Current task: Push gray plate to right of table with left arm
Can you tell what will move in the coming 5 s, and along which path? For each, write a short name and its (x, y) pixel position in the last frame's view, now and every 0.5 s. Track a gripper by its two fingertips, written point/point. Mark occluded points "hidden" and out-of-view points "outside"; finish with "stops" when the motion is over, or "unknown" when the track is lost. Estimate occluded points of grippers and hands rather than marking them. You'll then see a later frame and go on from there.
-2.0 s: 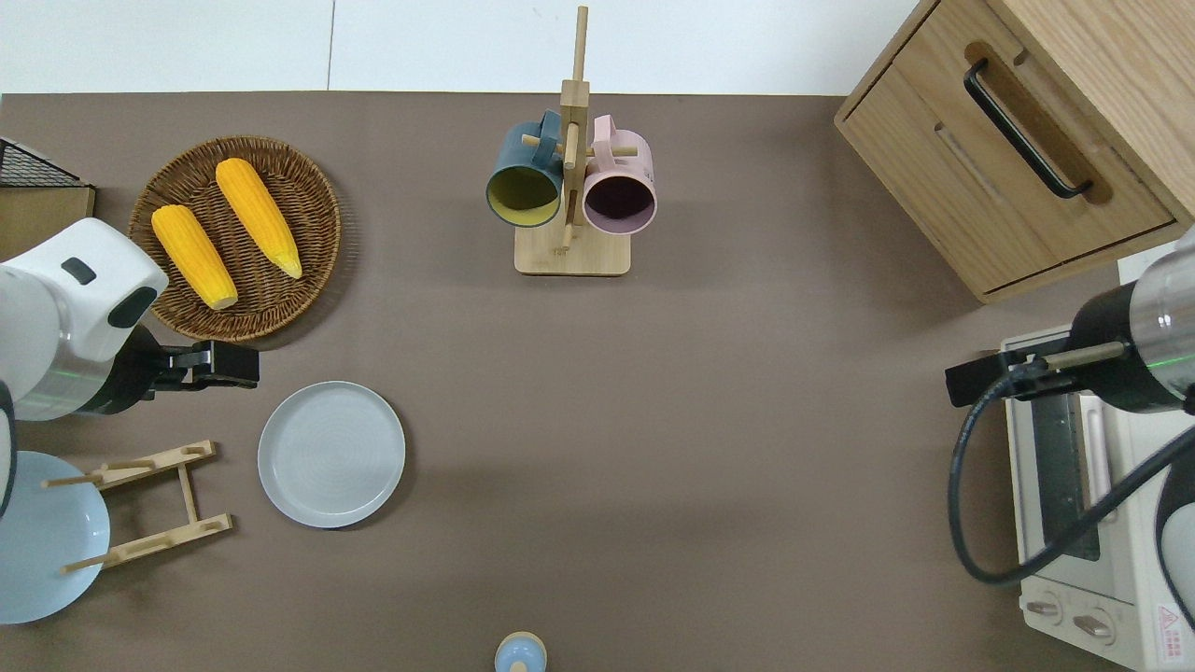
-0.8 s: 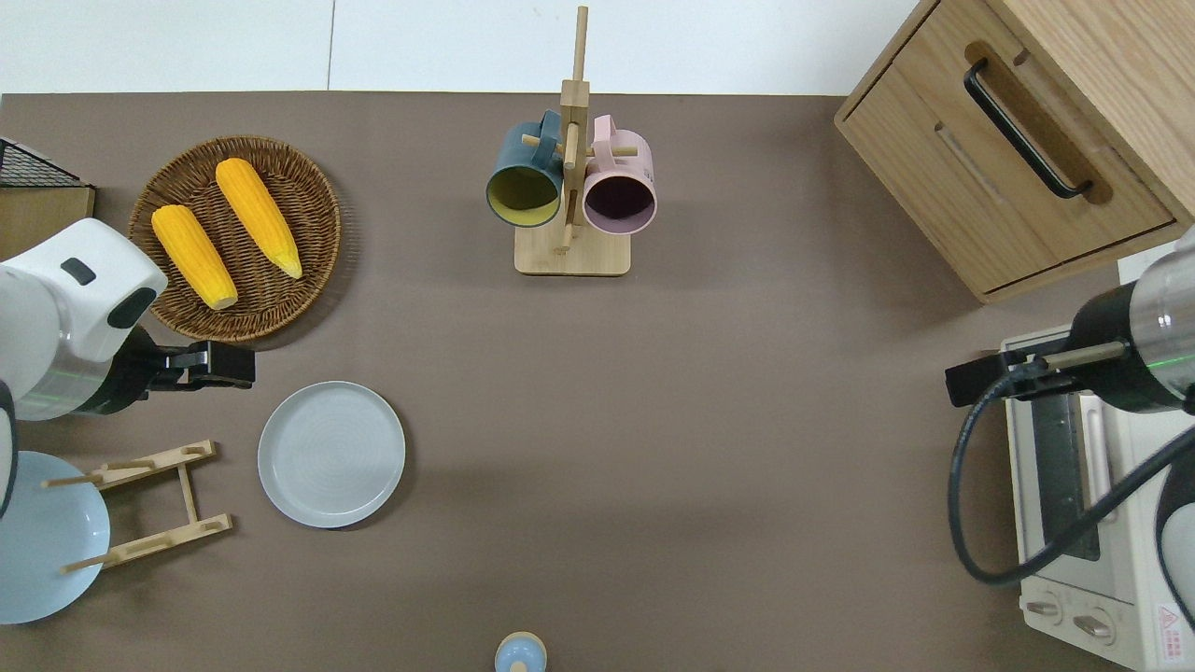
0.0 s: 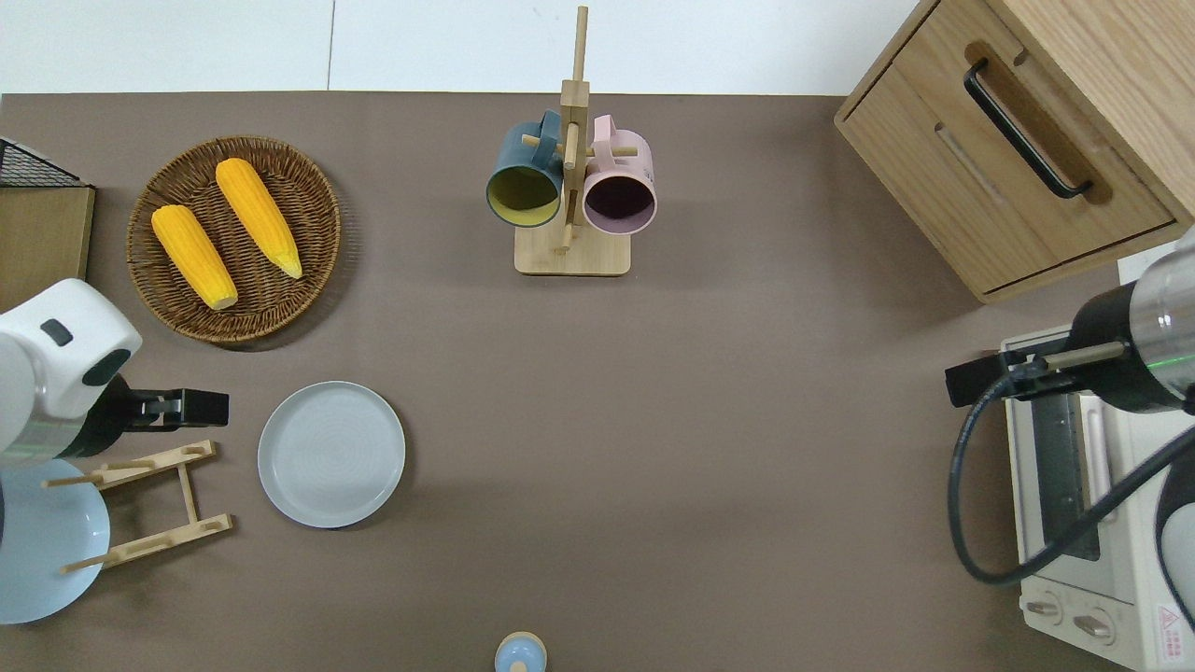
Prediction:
gray plate: (331, 454) (331, 454) (331, 454) (331, 454) (331, 454) (331, 454) (331, 454) (331, 454) (331, 454) (345, 447) (405, 442)
robot's left gripper: (222, 415)/(130, 422) (219, 450)/(135, 457) (252, 468)/(176, 475) (275, 470)/(205, 477) (286, 467)/(218, 474) (290, 464)/(232, 472) (277, 463)/(266, 465) (275, 461)/(268, 463) (275, 461)/(268, 463) (285, 460)/(279, 461) (353, 461)/(347, 463)

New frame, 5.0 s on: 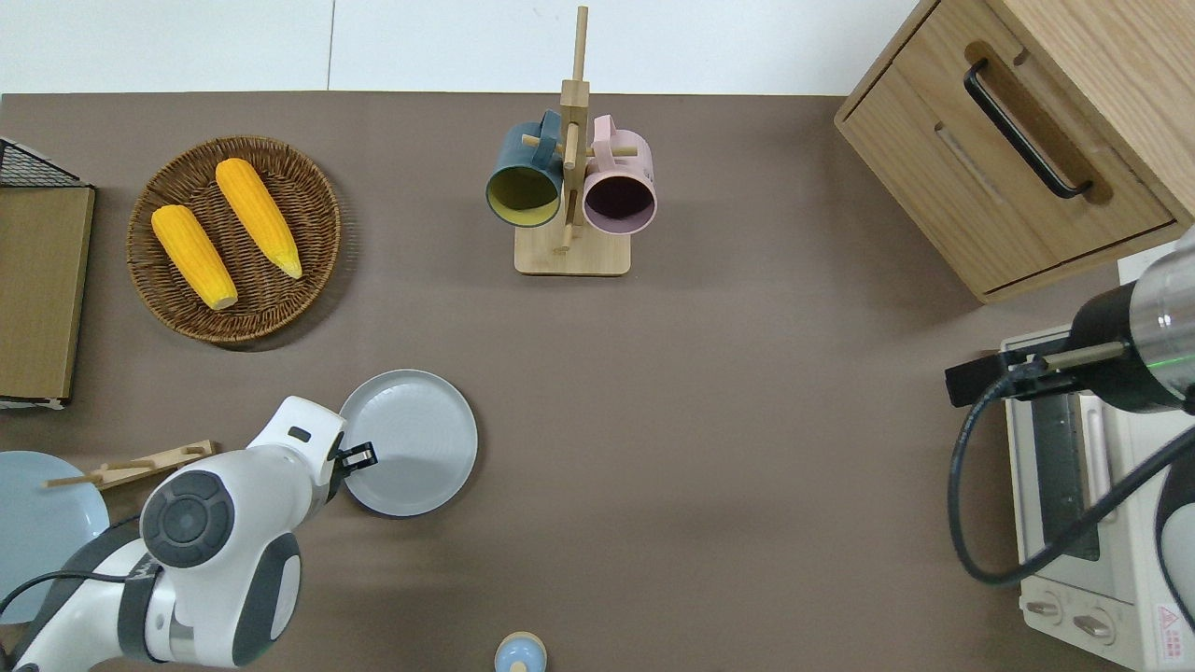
gray plate: (405, 442) (484, 444) (540, 443) (592, 443) (636, 441) (661, 442) stops
robot's left gripper: (353, 461)/(347, 463) (431, 469)/(426, 471) (489, 474)/(483, 477) (544, 476)/(539, 480) (586, 475)/(581, 479) (614, 480)/(609, 484) (621, 474)/(600, 490) (637, 458)/(583, 496) (624, 452)/(569, 490) (575, 411)/(511, 442) (498, 399)/(420, 423)

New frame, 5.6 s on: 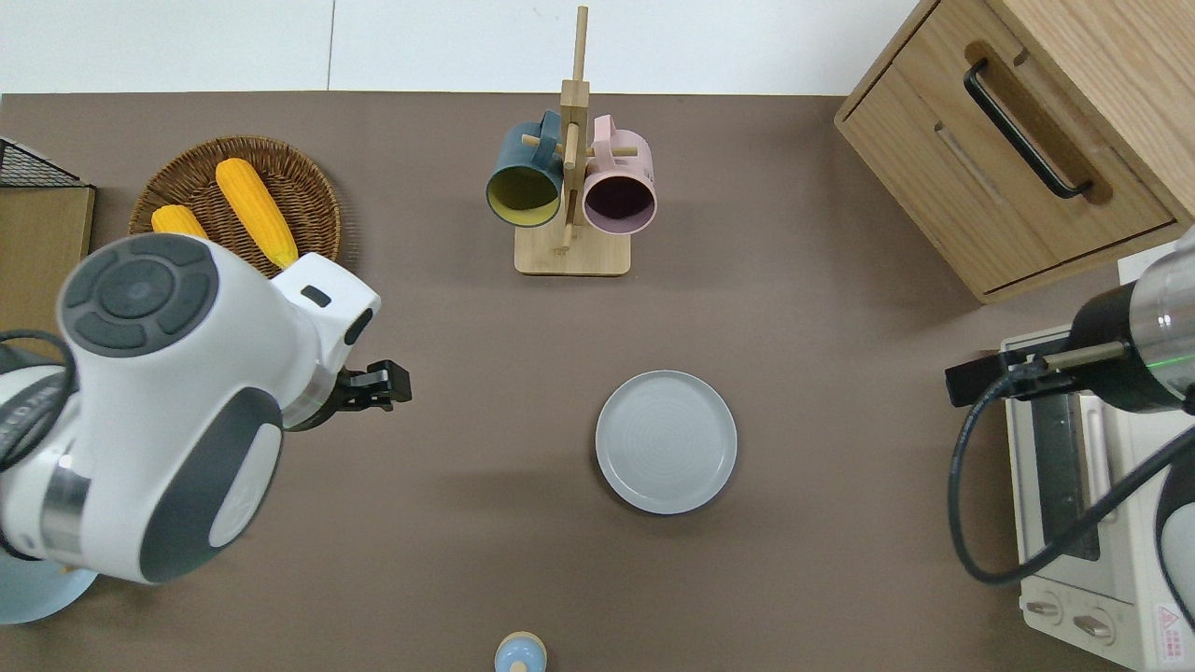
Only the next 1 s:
robot's left gripper: (385, 402)/(296, 418) (298, 388)/(200, 396) (235, 377)/(133, 379)

